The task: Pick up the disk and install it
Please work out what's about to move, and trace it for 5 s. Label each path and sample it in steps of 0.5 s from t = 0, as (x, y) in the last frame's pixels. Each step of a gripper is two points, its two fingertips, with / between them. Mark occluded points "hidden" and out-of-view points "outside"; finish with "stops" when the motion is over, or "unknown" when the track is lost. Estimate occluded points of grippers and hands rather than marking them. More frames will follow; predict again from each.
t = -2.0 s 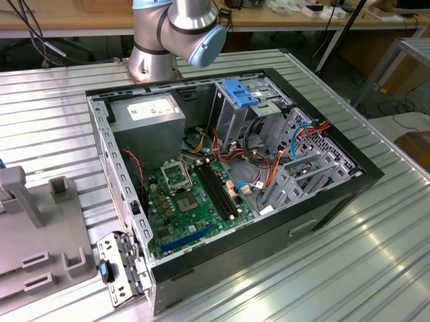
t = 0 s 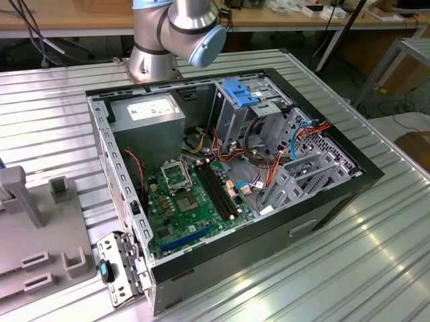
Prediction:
hard disk in blue caddy: (2, 182) (2, 181) (2, 179) (1, 177) (1, 176) stops

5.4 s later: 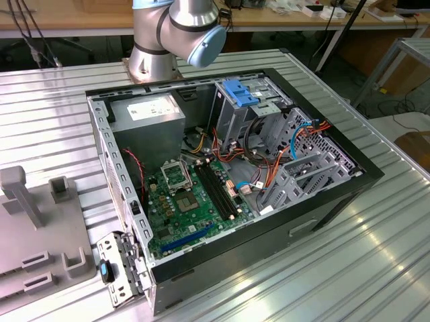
hard disk in blue caddy: hidden hidden hidden hidden hidden hidden hidden hidden hidden (3, 70) (14, 54)

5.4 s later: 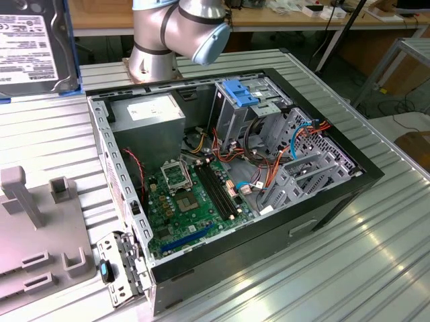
hard disk in blue caddy: (23, 42) (47, 40) (75, 39) (101, 38) (126, 37) (150, 36) (174, 35) (190, 35) (200, 35) (210, 35) (220, 36)
gripper: outside outside outside outside outside outside outside/(165, 0) outside/(184, 1) outside/(204, 2) outside/(214, 7) outside/(217, 9)

